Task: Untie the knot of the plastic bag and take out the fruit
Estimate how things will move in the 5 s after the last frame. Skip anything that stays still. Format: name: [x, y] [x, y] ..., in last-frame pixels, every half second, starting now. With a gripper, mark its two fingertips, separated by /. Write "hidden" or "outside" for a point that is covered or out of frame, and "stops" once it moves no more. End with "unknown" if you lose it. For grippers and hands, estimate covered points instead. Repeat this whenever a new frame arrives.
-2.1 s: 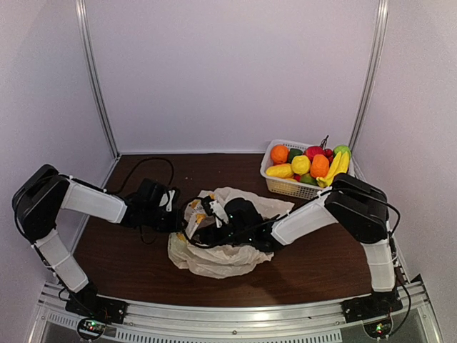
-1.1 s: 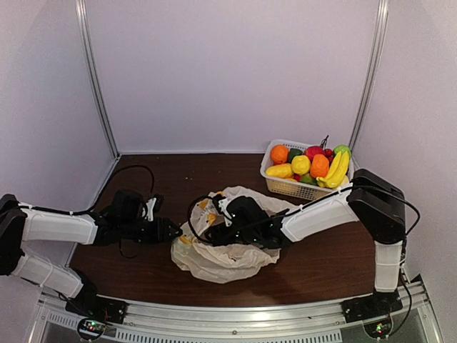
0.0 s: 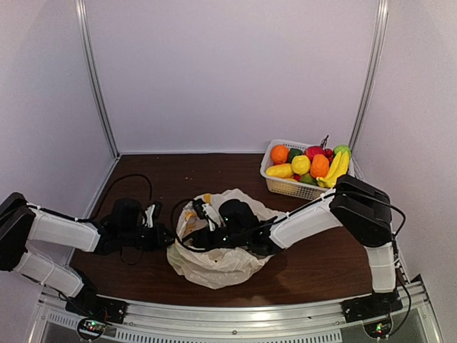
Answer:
white plastic bag: [221, 239] [219, 242] [217, 243] [222, 246] [232, 251] [236, 253] [236, 252] [234, 250] [231, 247] stops
robot's left gripper: [178, 238]/[178, 238] [176, 241]/[176, 241] [178, 244]/[178, 244] [175, 238]/[175, 238] [167, 235]/[180, 232] [165, 245]/[178, 241] [173, 250]/[180, 248] [178, 244]/[179, 244] [179, 242]/[179, 242] [178, 242]/[178, 242] [181, 257]/[181, 257]
robot's right gripper: [179, 244]/[194, 238] [174, 251]/[188, 245] [166, 250]/[178, 245] [181, 241]/[189, 237] [200, 244]/[217, 236] [213, 242]/[225, 236] [204, 252]/[215, 247] [198, 256]/[209, 252] [194, 255]/[205, 251] [190, 254]/[204, 250] [175, 241]/[189, 237]

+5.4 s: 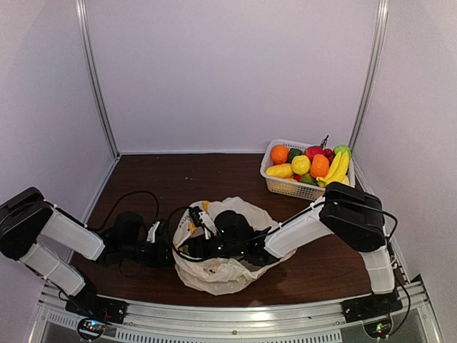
white plastic bag: [228, 247] [228, 249] [237, 249] [250, 249] [256, 253] [257, 256] [255, 256] [256, 258] [255, 256] [252, 254] [250, 254]
green pear: [188, 252] [188, 254] [204, 246] [225, 238] [232, 246] [228, 248] [231, 248] [238, 251] [241, 254] [238, 257] [237, 254]
robot's left gripper: [182, 257]/[182, 257] [182, 257]/[182, 257] [183, 246]/[183, 246] [187, 228]/[187, 228] [172, 234]/[183, 231] [187, 258]/[199, 256] [200, 255]/[200, 255] [201, 253]/[201, 253] [198, 257]/[198, 257] stops
robot's right gripper: [175, 250]/[188, 245] [175, 255]/[187, 250] [190, 246]/[202, 241] [214, 231]/[228, 226] [220, 245]/[233, 240] [214, 243]/[226, 240] [219, 242]/[232, 239] [231, 246]/[244, 245] [236, 250]/[252, 248] [228, 251]/[247, 248] [223, 254]/[237, 251]

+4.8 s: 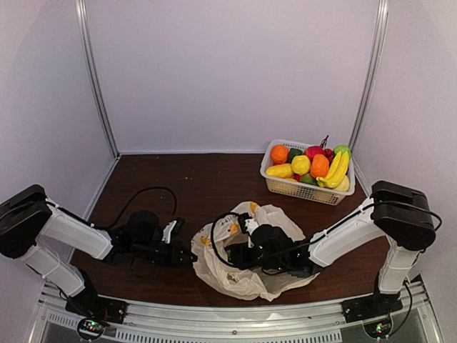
white plastic bag: [252, 253] [246, 254] [245, 244] [230, 212] [201, 195] stops
green pear: [233, 256] [242, 252] [250, 240] [234, 242] [309, 180] [325, 163] [333, 154] [333, 150] [332, 151] [332, 154] [331, 155]
robot's left gripper: [197, 259]/[197, 259] [192, 253]/[192, 253] [184, 238]/[184, 238] [179, 218]/[179, 218] [146, 215]/[153, 212] [127, 192]/[147, 186] [120, 181]/[142, 181] [120, 182]/[142, 183] stops
robot's right gripper: [222, 253]/[238, 250] [234, 245]/[247, 241] [241, 234]/[252, 228] [220, 237]/[227, 227] [302, 166]/[318, 164] [315, 151]/[331, 151] [326, 140]/[340, 141] [325, 139]/[338, 140] [324, 139]/[337, 140] stops

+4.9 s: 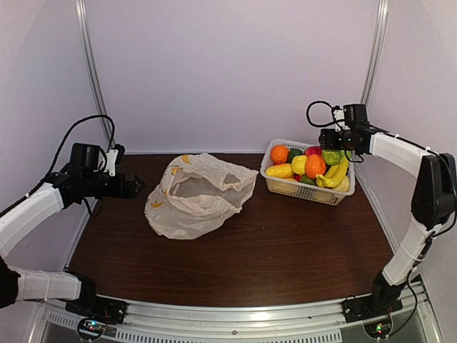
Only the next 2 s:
robot's left gripper: [122, 184]/[144, 185] [122, 184]/[144, 185] [109, 172]/[132, 172] [94, 164]/[118, 165] [92, 164]/[116, 165]
robot's right gripper: [321, 139]/[340, 139] [320, 138]/[343, 138] [337, 134]/[362, 136] [358, 157]/[384, 162] [363, 167]/[389, 173]

